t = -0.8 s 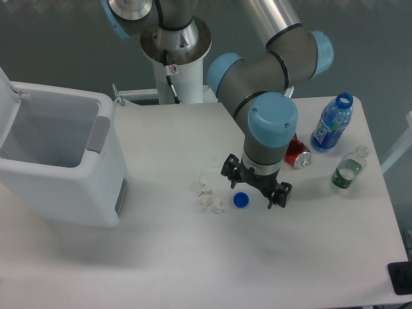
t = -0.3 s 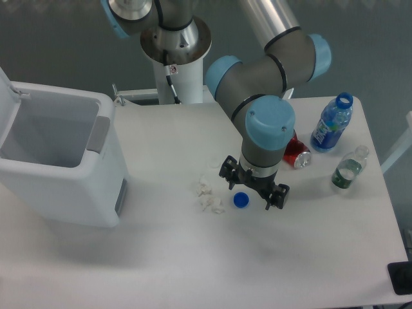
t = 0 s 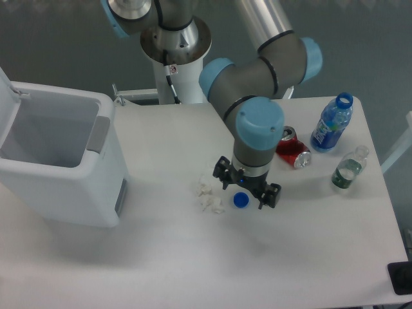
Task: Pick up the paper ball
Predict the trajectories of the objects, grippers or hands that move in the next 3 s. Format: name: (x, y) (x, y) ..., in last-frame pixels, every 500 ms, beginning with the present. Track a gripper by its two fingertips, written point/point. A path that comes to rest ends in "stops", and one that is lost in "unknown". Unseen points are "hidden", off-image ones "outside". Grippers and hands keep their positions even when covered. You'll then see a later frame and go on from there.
gripper: (262, 205)/(230, 187) (240, 205)/(206, 193) (236, 212)/(204, 200) (231, 210)/(203, 198) (224, 207)/(210, 202) (224, 209)/(220, 208) (235, 209)/(235, 209)

